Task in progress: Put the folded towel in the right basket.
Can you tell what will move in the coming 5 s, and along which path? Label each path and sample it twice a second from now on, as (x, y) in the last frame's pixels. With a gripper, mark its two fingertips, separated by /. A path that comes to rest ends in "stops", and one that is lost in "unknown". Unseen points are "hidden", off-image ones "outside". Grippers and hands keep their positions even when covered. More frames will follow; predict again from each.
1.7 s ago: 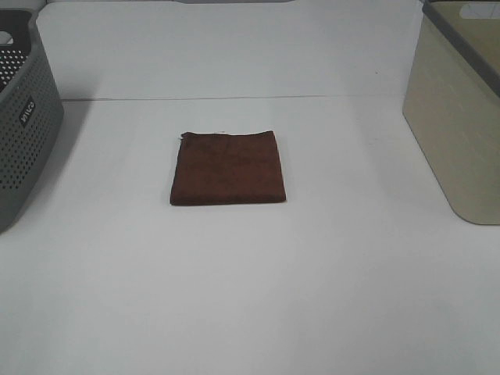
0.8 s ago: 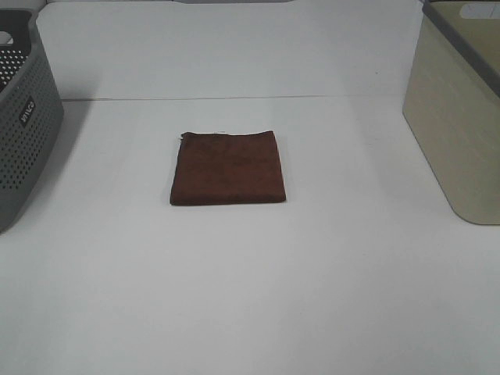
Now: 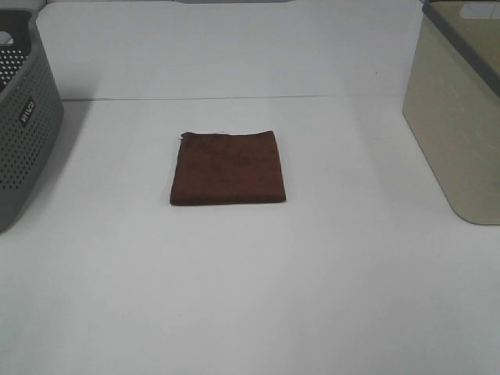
black robot gripper: outside outside outside outside outside outside (479, 65)/(498, 77) (407, 54)/(453, 65) (316, 92)/(362, 99) (288, 134)/(323, 142) (270, 149)/(303, 162)

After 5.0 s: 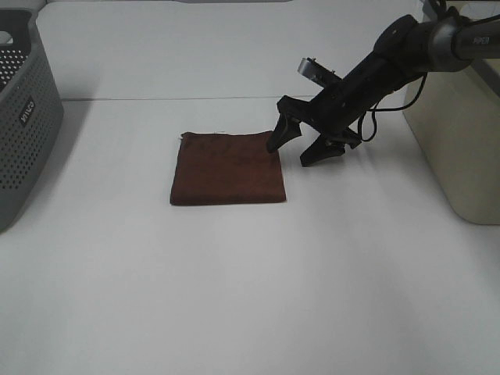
folded brown towel: (228, 169) (227, 169) (273, 134) (322, 97) (385, 64) (471, 49) (495, 56) hidden hidden hidden hidden
black robot gripper: (270, 149)/(303, 162) (247, 154)/(280, 165) (286, 112)/(310, 119) (330, 67)/(343, 69) (362, 34)/(367, 33) outside outside outside outside outside outside

